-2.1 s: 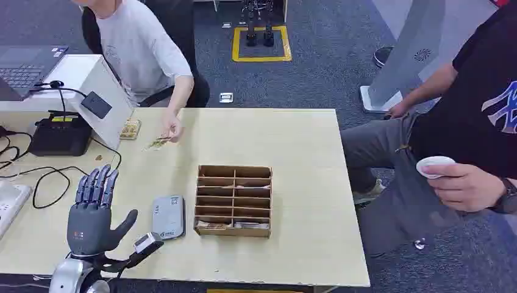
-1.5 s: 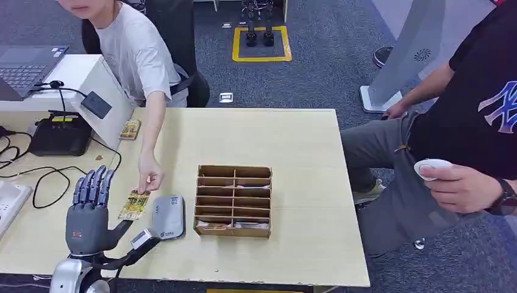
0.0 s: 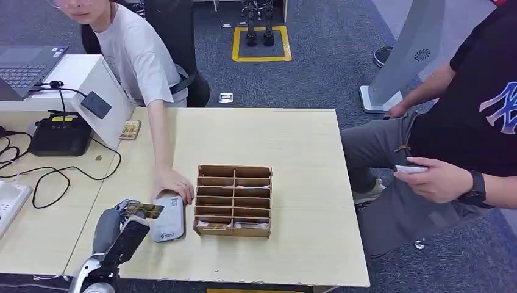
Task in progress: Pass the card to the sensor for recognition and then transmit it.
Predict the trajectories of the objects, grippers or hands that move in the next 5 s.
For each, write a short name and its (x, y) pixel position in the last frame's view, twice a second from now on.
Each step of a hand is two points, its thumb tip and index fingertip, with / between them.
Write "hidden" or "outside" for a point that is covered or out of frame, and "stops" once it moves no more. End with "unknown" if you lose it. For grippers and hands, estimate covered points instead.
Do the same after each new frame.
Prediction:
yellow printed card: (145, 210) (159, 215) (159, 216) (148, 207) (117, 179) (112, 164) (118, 150) (125, 135) (128, 131) stops
white round remote: (413, 170) (404, 180) (400, 184) (403, 172) (402, 151) (390, 145) (429, 127) (481, 104) (490, 102) (463, 116) (451, 118)
robot hand: (141, 213)/(137, 205) (155, 219)/(149, 208) (158, 219)/(153, 209) (146, 210)/(141, 201) (113, 183)/(107, 176) (111, 168)/(108, 160) (133, 184)/(126, 161) (158, 208)/(147, 165) (183, 237)/(179, 186) (195, 254)/(209, 213) (201, 256)/(217, 215)
seated person's hand: (154, 198)/(188, 203) (154, 199)/(188, 204) (155, 201)/(187, 207) (152, 195)/(184, 205) (141, 180)/(177, 194) (125, 164)/(130, 170) (125, 146)/(126, 154) (130, 129)/(135, 140) (126, 124)/(133, 137) (124, 122)/(131, 134) (125, 119)/(129, 132)
standing person's right-side hand: (408, 159)/(394, 174) (398, 170)/(388, 186) (396, 173)/(385, 189) (399, 162)/(386, 175) (400, 147)/(385, 153) (390, 143)/(375, 146) (427, 124)/(412, 125) (476, 100)/(461, 101) (486, 96)/(470, 98) (460, 110)/(444, 113) (448, 114)/(433, 117)

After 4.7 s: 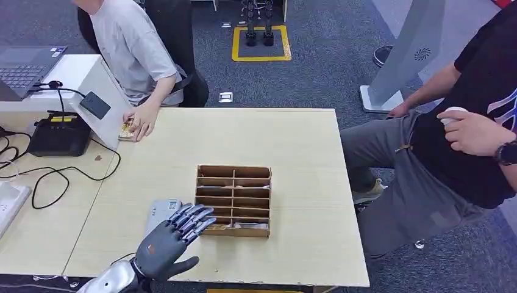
wooden slotted organizer: (233, 201) (233, 201) (233, 201) (233, 201) (233, 201) (230, 206) (227, 210) stops
tan card: (212, 227) (212, 227) (212, 227) (212, 227) (212, 227) (211, 229) (199, 216) (157, 181) (99, 138) (89, 130) (93, 131)
white round remote: (456, 118) (449, 118) (443, 118) (438, 120) (433, 123) (434, 123) hidden hidden (422, 122) (424, 125) (437, 140)
robot hand: (198, 259)/(215, 219) (203, 254)/(218, 212) (208, 253)/(222, 208) (211, 254)/(224, 209) (213, 254)/(225, 209) (212, 242)/(221, 223) (197, 216)/(203, 212) (151, 180)/(156, 172) (91, 138)/(95, 129) (85, 131)/(85, 122) (92, 134)/(90, 124)
seated person's hand: (124, 121)/(131, 132) (126, 119)/(128, 132) (129, 117)/(126, 133) (131, 117)/(126, 133) (128, 117)/(126, 132) (126, 118)/(125, 132) (126, 117)/(124, 130) (130, 113)/(129, 127) (136, 108)/(137, 123) (120, 121)/(119, 131) (110, 132)/(107, 138)
standing person's right-side hand: (452, 113)/(437, 117) (445, 114)/(430, 117) (440, 114)/(425, 116) (435, 116)/(420, 118) (432, 119)/(417, 122) (434, 120)/(419, 123) outside outside (425, 121)/(407, 127) (426, 124)/(408, 130) (440, 137)/(422, 144)

